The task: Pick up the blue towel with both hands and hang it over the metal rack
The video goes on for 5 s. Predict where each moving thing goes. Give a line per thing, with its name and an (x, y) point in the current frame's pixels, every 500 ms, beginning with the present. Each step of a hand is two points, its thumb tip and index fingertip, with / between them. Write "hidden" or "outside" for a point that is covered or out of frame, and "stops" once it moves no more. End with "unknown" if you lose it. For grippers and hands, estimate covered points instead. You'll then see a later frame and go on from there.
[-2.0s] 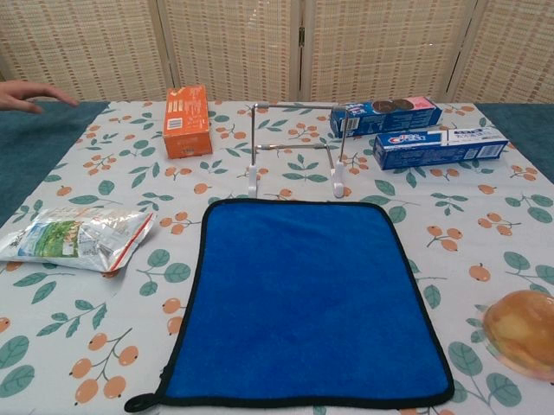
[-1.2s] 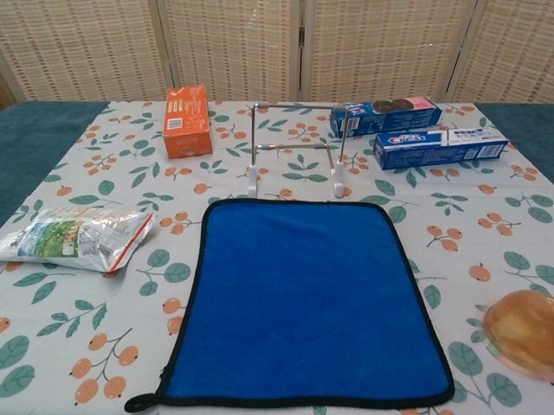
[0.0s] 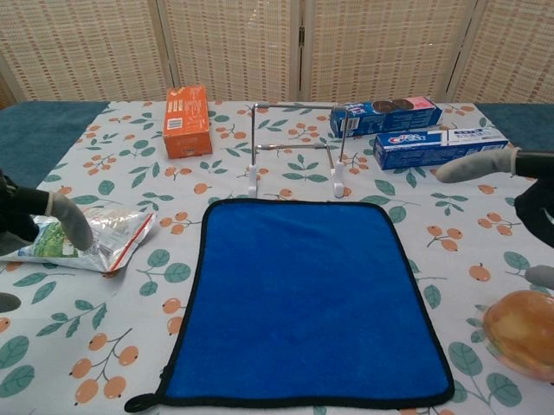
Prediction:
blue and grey towel: (303, 298) (303, 298) (303, 298) (303, 298) (305, 298) (306, 297) (305, 297) (304, 297) (303, 296) (301, 290) (300, 279)
left robot hand: (18, 303)/(87, 246) (103, 361)/(171, 314) (137, 384)/(196, 346) (152, 391)/(205, 354) (166, 393)/(208, 362) (183, 378)/(192, 360) (182, 374)/(190, 358) (178, 375)/(187, 359) (177, 374)/(187, 358) (178, 364)/(188, 347) (179, 339)/(188, 322)
right robot hand: (527, 274)/(438, 176) (501, 313)/(409, 226) (501, 324)/(411, 238) (506, 329)/(416, 244) (505, 347)/(416, 264) (502, 347)/(420, 270) (458, 370)/(393, 314) (446, 394)/(382, 342) (436, 391)/(380, 345) (417, 370)/(378, 338) (401, 339)/(383, 321)

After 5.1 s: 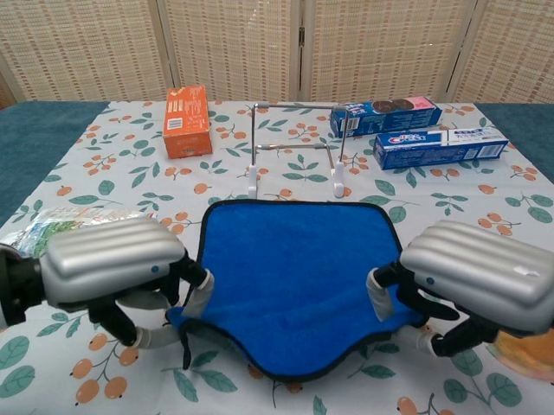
blue and grey towel: (299, 277) (300, 227) (313, 159) (322, 123) (316, 112) (300, 107) (294, 109) (292, 112) (296, 128) (302, 146) (302, 147)
left robot hand: (179, 334)/(188, 317) (206, 196)/(212, 175) (243, 96)/(243, 73) (269, 57)/(267, 33) (244, 36)/(240, 14) (222, 22)/(217, 3) (217, 24)/(213, 6) (217, 31)/(213, 13) (215, 50)/(216, 23) (211, 69)/(216, 20) (178, 80)/(184, 16)
right robot hand: (398, 333)/(384, 317) (387, 212)/(380, 195) (399, 98)/(397, 76) (403, 44)/(403, 22) (391, 30)/(392, 8) (375, 29)/(376, 7) (367, 35)/(367, 15) (360, 42)/(361, 25) (361, 61)/(353, 21) (375, 75)/(361, 3) (419, 79)/(405, 23)

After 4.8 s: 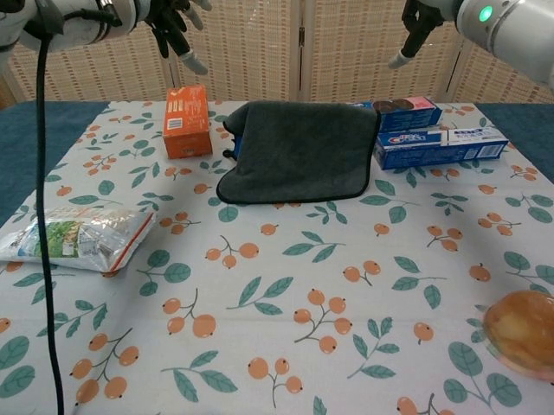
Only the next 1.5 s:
left robot hand: (206, 72)/(209, 9) (135, 92)/(145, 26) (8, 61)/(16, 48) outside
right robot hand: (390, 66)/(382, 0) (463, 99)/(440, 58) (545, 86)/(551, 35) outside

